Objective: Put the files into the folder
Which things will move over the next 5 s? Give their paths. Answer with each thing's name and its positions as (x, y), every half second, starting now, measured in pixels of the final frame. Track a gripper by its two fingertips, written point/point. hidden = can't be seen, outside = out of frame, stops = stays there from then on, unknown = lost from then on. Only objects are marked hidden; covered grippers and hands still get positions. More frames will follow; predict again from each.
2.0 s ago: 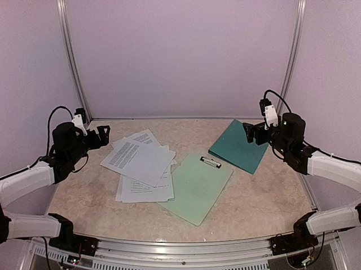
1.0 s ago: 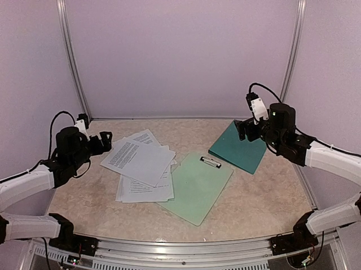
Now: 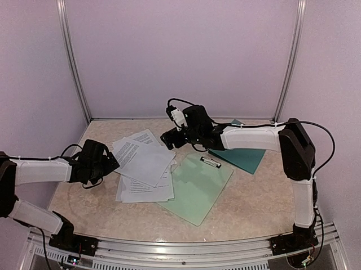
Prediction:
white printed sheet: (139, 160) (139, 160) (139, 160) (139, 160) (139, 160) (138, 161) (139, 161) (141, 161) (144, 159) (153, 148) (163, 152)
robot's left gripper: (99, 173)/(115, 161) (102, 173)/(115, 160) (106, 174)/(118, 161) (106, 173)/(118, 160) (105, 173)/(118, 160) (104, 173)/(117, 161) (104, 173)/(117, 161) (103, 172)/(116, 159) (112, 170)/(123, 156) (117, 169)/(129, 157) (126, 159)/(141, 151)
robot's right gripper: (162, 138)/(179, 129) (159, 147)/(176, 140) (166, 151)/(180, 148) (166, 153)/(177, 152) (168, 154)/(174, 154) (170, 155)/(174, 155) (174, 155)/(174, 155) (173, 151)/(174, 151) (173, 150)/(174, 150) (176, 136)/(176, 136) (184, 149)/(185, 149)

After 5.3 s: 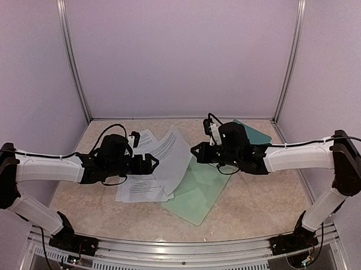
white printed sheet: (170, 159) (187, 153) (202, 153) (210, 163) (214, 160) (215, 156) stops
robot's left gripper: (140, 162)/(158, 161) (163, 175)/(181, 177) (172, 168)/(190, 165) (181, 176)/(197, 167) (188, 180)/(201, 167) (195, 179)/(206, 164) (200, 177)/(209, 162) (205, 173)/(212, 161) (208, 167)/(213, 158) (208, 160)/(210, 157) (201, 159)/(201, 159)
robot's right gripper: (191, 150)/(192, 150) (203, 138)/(204, 138) (216, 141)/(216, 141) (234, 160)/(235, 160) (237, 152)/(237, 153) (237, 147)/(237, 147) (238, 145)/(238, 145) (239, 143)/(239, 144) (241, 143)/(241, 143) (243, 144)/(243, 144) (243, 150)/(243, 150)

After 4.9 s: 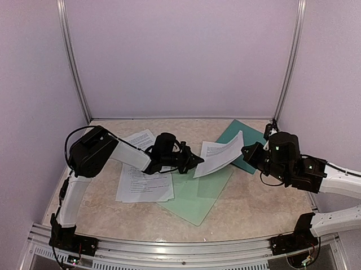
white printed sheet: (219, 156) (207, 163) (190, 173) (185, 180) (183, 185) (182, 184) (181, 183) (180, 182) (181, 184) (183, 183) (186, 183)
robot's left gripper: (203, 160)/(203, 160) (191, 148)/(191, 148) (176, 156)/(176, 156) (168, 171)/(168, 171) (170, 173)/(170, 173) (166, 171)/(166, 171) (166, 172)/(166, 172) (167, 173)/(167, 173) (168, 174)/(168, 174) (166, 174)/(166, 174) (164, 178)/(166, 179)
robot's right gripper: (243, 149)/(243, 149) (237, 155)/(250, 164) (229, 165)/(245, 169) (211, 173)/(224, 175) (207, 171)/(217, 173) (206, 171)/(215, 173) (202, 173)/(208, 174) (199, 169)/(204, 170) (202, 170)/(204, 171) (206, 171)/(206, 171) (211, 168)/(211, 168)

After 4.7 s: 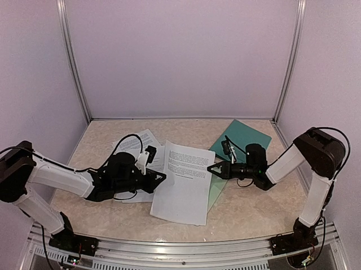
white printed sheet: (184, 183) (188, 184) (196, 187) (197, 186) (198, 181) (201, 176) (198, 171) (192, 167) (183, 174) (172, 190) (170, 195)
robot's left gripper: (165, 176)/(165, 176) (163, 179)/(168, 180) (159, 170)/(169, 174) (168, 155)/(175, 160) (171, 162)/(177, 168) (181, 171)/(185, 174) (184, 173)/(184, 173) (180, 169)/(180, 169) (170, 173)/(170, 173) (159, 188)/(159, 188) (157, 189)/(157, 189)
robot's right gripper: (209, 168)/(209, 168) (214, 167)/(214, 167) (220, 169)/(220, 169) (221, 168)/(221, 168) (223, 162)/(223, 162) (226, 158)/(226, 157) (227, 155)/(228, 155) (227, 157)/(230, 155) (229, 155)/(239, 151) (219, 158)/(229, 153) (211, 165)/(219, 158)

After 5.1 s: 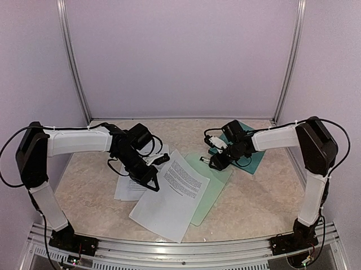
white printed sheet: (170, 196) (172, 199) (172, 199) (172, 200) (172, 200) (172, 202) (172, 203) (172, 203) (173, 205) (176, 205) (181, 205)
light green clipboard: (195, 187) (195, 187) (195, 188) (194, 189) (194, 192) (197, 201) (197, 203) (197, 203) (197, 202) (195, 202) (192, 201)
robot's left gripper: (158, 190)/(158, 190) (158, 192)/(158, 192) (159, 191)/(159, 191) (159, 191)/(159, 191) (158, 192)/(158, 192) (158, 194)/(158, 194) (159, 195)/(159, 195) (159, 195)/(159, 195) (159, 196)/(159, 196) (161, 198)/(161, 198) (169, 194)/(169, 194)
robot's right gripper: (210, 166)/(218, 160) (210, 166)/(217, 160) (210, 164)/(214, 160) (211, 162)/(212, 161) (213, 169)/(214, 169) (217, 178)/(220, 175) (213, 178)/(222, 169) (215, 178)/(221, 173) (216, 176)/(218, 173) stops

